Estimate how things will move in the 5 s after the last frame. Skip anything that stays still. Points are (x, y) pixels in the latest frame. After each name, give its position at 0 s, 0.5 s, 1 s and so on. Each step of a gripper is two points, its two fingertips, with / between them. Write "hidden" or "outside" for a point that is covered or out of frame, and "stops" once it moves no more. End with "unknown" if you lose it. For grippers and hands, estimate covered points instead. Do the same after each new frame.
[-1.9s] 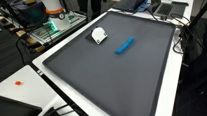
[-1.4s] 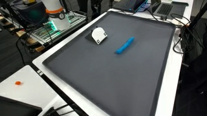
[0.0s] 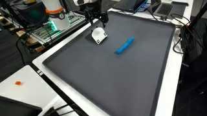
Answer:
white dough scraper: (99, 35) (99, 35) (99, 35) (99, 35) (100, 35) (100, 35) (101, 35) (102, 35) (106, 31) (114, 23) (125, 16)
gripper: (93, 25)/(104, 27) (93, 25)/(104, 28) (94, 28)/(104, 30) (94, 30)/(105, 31) (95, 32)/(105, 33) (97, 33)/(104, 34) (101, 34)/(102, 34) (102, 34)/(103, 34) (106, 30)/(106, 30) (114, 19)/(115, 19) (125, 13)/(125, 13)

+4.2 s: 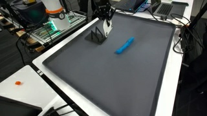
white dough scraper: (108, 28) (119, 21) (129, 15) (131, 17) (133, 19) (133, 20) (134, 24) (134, 29) (135, 31) (135, 33) (135, 35)
gripper: (108, 26)/(109, 26) (118, 15)/(119, 15) (128, 14)/(128, 14) (131, 18)/(131, 17) (132, 19)/(132, 19) (132, 20)/(133, 19) (133, 24)/(133, 24) (134, 30)/(134, 29) (134, 33)/(134, 32) (135, 34)/(135, 34) (135, 35)/(135, 35)

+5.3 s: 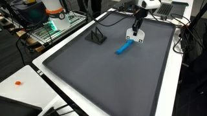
white dough scraper: (135, 35) (135, 36) (134, 37) (132, 36) (132, 35) (133, 33) (135, 32) (134, 34) (133, 35) (132, 37) (131, 38)
gripper: (135, 35)/(135, 35) (134, 36)/(134, 36) (134, 37)/(134, 37) (131, 36)/(131, 36) (131, 35)/(131, 34) (132, 34)/(132, 33) (135, 32)/(135, 31) (134, 34)/(134, 33) (133, 35)/(133, 35) (132, 37)/(132, 37) (131, 38)/(131, 38)

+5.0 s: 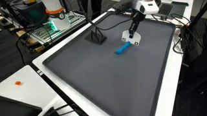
white dough scraper: (131, 38) (130, 39) (130, 39) (129, 38) (129, 37) (130, 35) (131, 36) (129, 38) (127, 40) (127, 41) (126, 41)
gripper: (131, 38)/(131, 38) (130, 39)/(130, 39) (130, 39)/(130, 39) (129, 38)/(129, 38) (128, 37)/(129, 37) (130, 35)/(130, 35) (130, 36)/(130, 36) (129, 38)/(129, 38) (127, 40)/(127, 39) (126, 41)/(127, 40) (126, 41)/(126, 41)

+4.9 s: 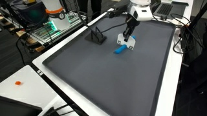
white dough scraper: (126, 41) (126, 41) (126, 41) (126, 41) (126, 41) (125, 40) (123, 39) (124, 37) (125, 35) (125, 37) (126, 40)
gripper: (126, 41)/(126, 41) (126, 41)/(126, 41) (125, 41)/(126, 41) (125, 41)/(126, 41) (125, 41)/(125, 41) (124, 39)/(124, 39) (123, 39)/(123, 38) (122, 37)/(123, 37) (124, 35)/(125, 34) (125, 36)/(125, 36) (125, 39)/(126, 39)

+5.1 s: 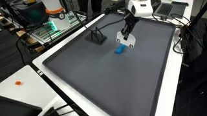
white dough scraper: (126, 40) (125, 43) (124, 44) (124, 44) (124, 44) (124, 44) (125, 41) (125, 33) (117, 29) (110, 28) (104, 30)
gripper: (125, 40)/(125, 39) (124, 43)/(124, 43) (123, 44)/(123, 44) (123, 44)/(123, 44) (123, 44)/(123, 44) (123, 44)/(124, 43) (125, 41)/(125, 41) (125, 32)/(125, 31) (116, 27)/(116, 26) (109, 26)/(110, 26) (103, 28)/(104, 28)

